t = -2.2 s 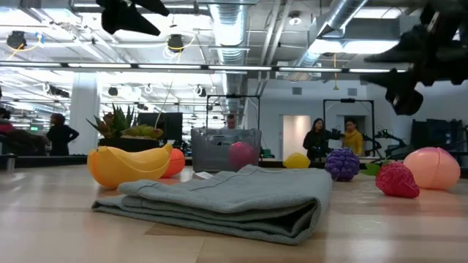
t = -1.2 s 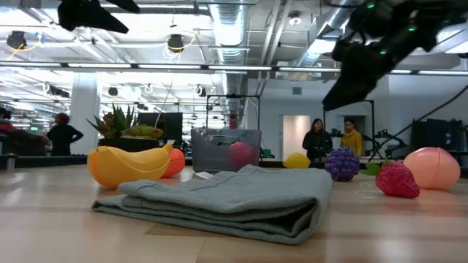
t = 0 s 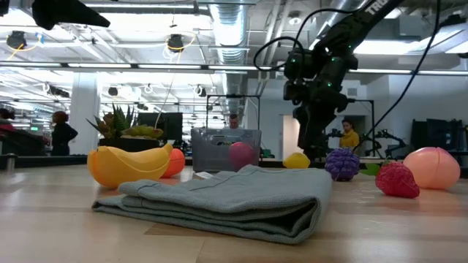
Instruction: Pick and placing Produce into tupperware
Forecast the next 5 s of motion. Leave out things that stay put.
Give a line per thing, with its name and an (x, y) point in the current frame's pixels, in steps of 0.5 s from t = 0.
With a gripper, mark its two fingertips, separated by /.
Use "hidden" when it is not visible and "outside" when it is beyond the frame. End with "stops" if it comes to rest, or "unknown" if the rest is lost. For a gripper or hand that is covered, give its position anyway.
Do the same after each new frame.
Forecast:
yellow toy lemon: (296, 162) (296, 162) (296, 162) (298, 162) (307, 162) (304, 162) (304, 162) (304, 162) (304, 162) (299, 150) (286, 129)
robot's right gripper: (308, 144)/(301, 146) (300, 148)/(295, 148) (305, 163)/(299, 163) (296, 160)/(290, 160) (301, 166)/(296, 167) (310, 168)/(305, 169) (310, 168)/(305, 169) (310, 168)/(305, 169) (310, 168)/(306, 169) (304, 157)/(300, 160) (286, 124)/(284, 128)

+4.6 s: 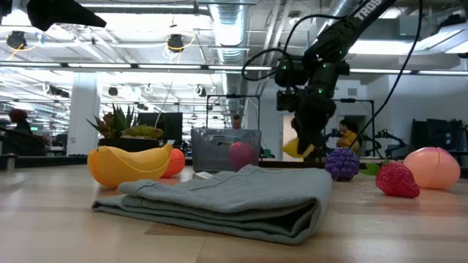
yellow toy lemon: (298, 148) (283, 124) (269, 100) (256, 93) (245, 98) (230, 118) (229, 120) (229, 122) (229, 123) (230, 127) (231, 138)
robot's right gripper: (301, 151)/(298, 154) (284, 120)/(282, 124) (269, 99)/(268, 104) (254, 87)/(255, 91) (241, 101)/(243, 106) (228, 120)/(230, 125) (227, 122)/(230, 127) (227, 125)/(232, 129) (226, 126)/(232, 129) (228, 141)/(235, 145) (226, 140)/(233, 143)

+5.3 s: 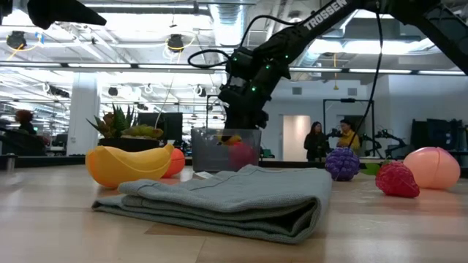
yellow toy lemon: (230, 137) (230, 137) (228, 137) (220, 148) (211, 158) stops
robot's right gripper: (225, 139)/(233, 143) (224, 138)/(233, 143) (224, 137)/(232, 142) (223, 136)/(231, 142) (226, 138)/(234, 144) (232, 135)/(239, 142) (238, 120)/(244, 127) (242, 103)/(247, 112) (251, 106)/(256, 115) (257, 74)/(260, 82) (278, 47)/(281, 58)

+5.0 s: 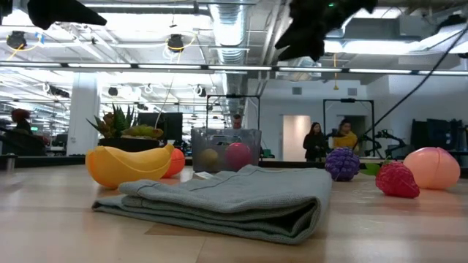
robot's right gripper: (278, 47)/(281, 58) (311, 46)/(311, 62) (345, 67)/(346, 84) (359, 89)/(357, 102) (367, 116)/(351, 121) (359, 128)/(339, 131) (358, 138)/(337, 141) (361, 150)/(340, 151) (352, 152)/(330, 152) (355, 150)/(331, 150) (364, 150)/(330, 151)

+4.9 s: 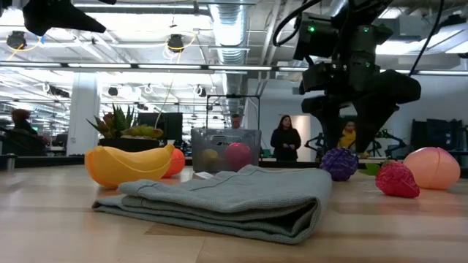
purple toy grapes: (339, 164) (339, 164) (337, 164) (335, 164) (335, 164) (335, 164) (332, 160) (328, 156) (319, 133) (317, 122) (311, 104)
robot's right gripper: (363, 150)/(332, 151) (356, 149)/(320, 147) (354, 163)/(317, 159) (360, 171)/(323, 168) (358, 170)/(328, 168) (355, 170)/(328, 168) (350, 169)/(330, 168) (349, 165)/(331, 165) (332, 135)/(319, 137) (329, 121)/(318, 125) (323, 109)/(313, 114)

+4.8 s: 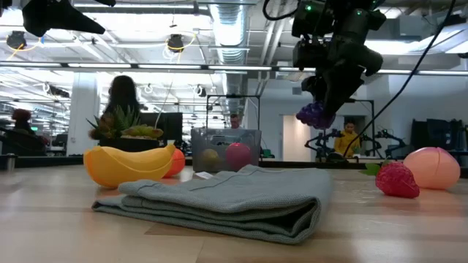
purple toy grapes: (316, 115) (304, 88) (296, 73) (288, 64) (278, 61) (271, 68) (252, 92) (246, 101) (246, 100) (241, 101) (226, 117)
robot's right gripper: (328, 117)/(317, 121) (313, 90)/(305, 96) (302, 71)/(297, 79) (291, 65)/(289, 73) (278, 62)/(278, 70) (268, 69)/(271, 77) (249, 93)/(254, 100) (242, 101)/(248, 108) (241, 99)/(248, 105) (238, 97)/(245, 103) (218, 116)/(226, 121)

